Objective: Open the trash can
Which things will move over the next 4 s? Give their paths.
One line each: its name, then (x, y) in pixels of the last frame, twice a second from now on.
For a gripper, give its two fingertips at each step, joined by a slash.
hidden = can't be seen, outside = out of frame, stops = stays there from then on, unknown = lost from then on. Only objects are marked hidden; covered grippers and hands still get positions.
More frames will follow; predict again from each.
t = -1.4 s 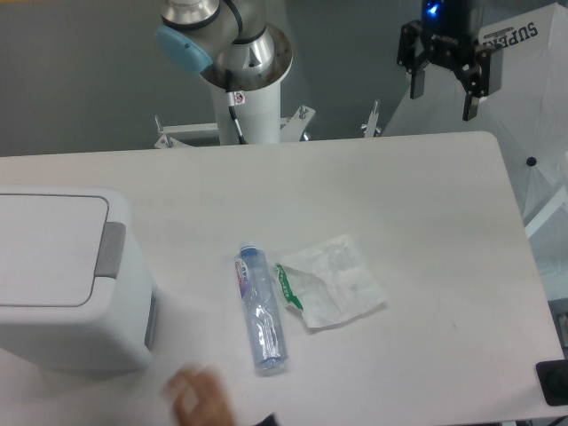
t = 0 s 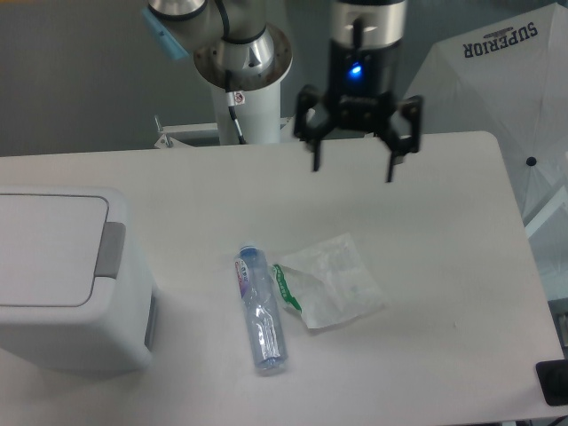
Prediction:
gripper: (395, 175)/(327, 166) (297, 211)/(225, 206) (232, 244)/(160, 239) (205, 261)/(134, 259) (200, 264)/(129, 261) (191, 264)/(120, 261) stops

